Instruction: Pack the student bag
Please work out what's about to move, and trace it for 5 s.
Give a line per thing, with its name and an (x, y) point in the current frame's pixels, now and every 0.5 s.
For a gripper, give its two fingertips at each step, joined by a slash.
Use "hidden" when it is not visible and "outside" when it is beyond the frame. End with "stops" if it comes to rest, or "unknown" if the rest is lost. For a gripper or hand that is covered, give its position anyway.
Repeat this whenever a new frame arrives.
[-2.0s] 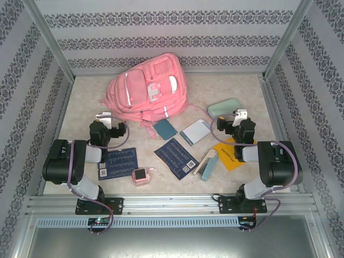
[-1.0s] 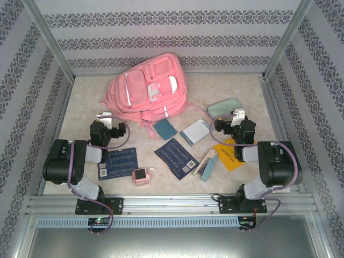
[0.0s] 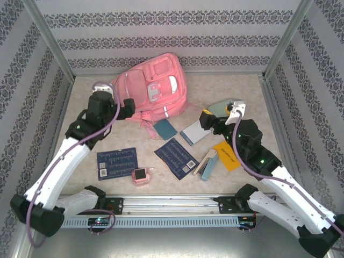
pink backpack: (149, 90) (149, 90) (149, 90) (149, 90) (152, 90) (155, 86) (159, 87) (163, 90) (166, 93) (168, 93) (165, 94)
robot's left gripper: (108, 104)/(130, 102) (104, 104)/(116, 97) (109, 99)/(115, 96) (107, 102)/(112, 99) (114, 98)/(114, 98) (114, 78)/(114, 78) (123, 92)/(123, 92) (129, 96)/(129, 96) (134, 96)/(134, 95) (126, 98)/(134, 96) (152, 118)/(160, 119)
robot's right gripper: (203, 110)/(223, 108) (187, 122)/(198, 124) (185, 127)/(192, 128) (182, 127)/(189, 128) (180, 128)/(186, 129) (179, 119)/(187, 123) (174, 92)/(181, 94) (156, 90)/(163, 91) (148, 95)/(148, 95) (152, 78)/(152, 78) (153, 76)/(154, 76)

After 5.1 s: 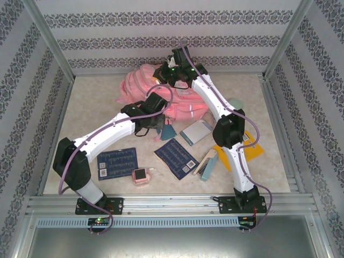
robot's left gripper: (152, 120)/(160, 121) (159, 127)/(168, 128) (160, 128)/(168, 129) (163, 123)/(166, 123) (163, 123)/(163, 123) (151, 124)/(151, 124) (154, 124)/(164, 125) (159, 128)/(169, 128) (156, 124)/(163, 121) (157, 117)/(160, 114) (157, 123)/(160, 119)
robot's right gripper: (154, 77)/(154, 77) (155, 77)/(155, 78) (154, 78)/(154, 79) (152, 79)/(153, 80) (152, 80)/(152, 80) (153, 81)/(153, 81) (153, 81)/(153, 82) (151, 71)/(152, 71) (150, 72)/(150, 73) stops

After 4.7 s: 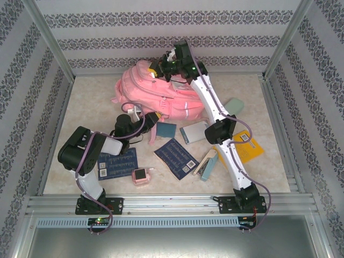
robot's left gripper: (157, 118)/(160, 115) (159, 125)/(162, 121) (161, 126)/(163, 122) (152, 119)/(162, 119) (155, 120)/(166, 135) (158, 120)/(163, 132) (155, 115)/(161, 124) (141, 107)/(152, 113) (143, 112)/(157, 115) (146, 118)/(162, 120) (148, 118)/(157, 119)

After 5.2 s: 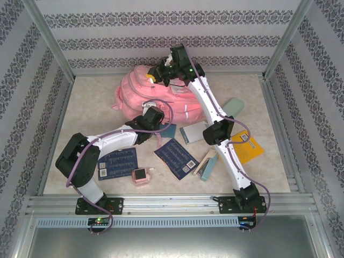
robot's left gripper: (146, 119)/(153, 120) (147, 121)/(157, 122) (151, 120)/(161, 122) (151, 116)/(156, 116) (146, 121)/(153, 122) (136, 124)/(143, 124) (140, 129)/(147, 128) (143, 134)/(152, 133) (141, 135)/(150, 134) (140, 137)/(148, 136) (144, 131)/(154, 130)
robot's right gripper: (147, 76)/(147, 77) (147, 76)/(147, 77) (147, 76)/(147, 77) (146, 77)/(146, 77) (146, 79)/(148, 82) (158, 89)/(164, 91) (178, 85)/(185, 85) (197, 117)/(204, 115) (169, 129)/(176, 129) (177, 119)/(180, 124) (177, 119)/(177, 119)

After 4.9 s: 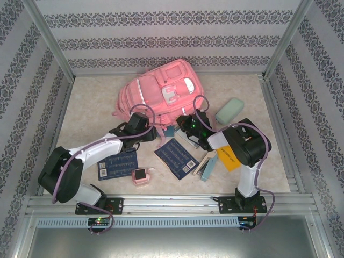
robot's left gripper: (143, 133)/(153, 132) (150, 126)/(161, 125) (152, 130)/(161, 127) (159, 130)/(162, 124) (156, 128)/(159, 123) (157, 128)/(158, 127) (154, 128)/(154, 128) (145, 127)/(145, 127) (146, 133)/(147, 130) (148, 135)/(149, 131) (149, 131)/(149, 131)

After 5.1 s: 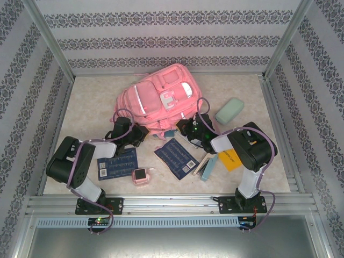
pink backpack: (159, 100) (163, 101) (170, 101) (172, 101) (173, 101) (173, 101) (174, 101) (175, 101) stops
small teal notebook: (164, 131) (164, 131) (169, 132) (171, 133) (172, 133) (172, 133) (172, 133) (172, 134) (173, 135) stops
white notebook with blue edge: (192, 134) (192, 134) (197, 135) stops
robot's left gripper: (148, 131)/(149, 131) (144, 132)/(144, 132) (139, 132)/(139, 132) (140, 129)/(140, 129) (138, 133)/(141, 130) (141, 130)/(150, 129) (141, 131)/(148, 131) (146, 130)/(146, 130) (147, 130)/(147, 130) (152, 131)/(152, 131) (152, 131)/(152, 131)
robot's right gripper: (176, 124)/(176, 124) (183, 122)/(183, 122) (195, 118)/(195, 118) (199, 110)/(203, 114) (176, 119)/(184, 120) (175, 121)/(183, 121) (181, 123)/(189, 123) (181, 123)/(188, 123) (178, 124)/(184, 125) (170, 125)/(174, 132) (169, 124)/(171, 133)

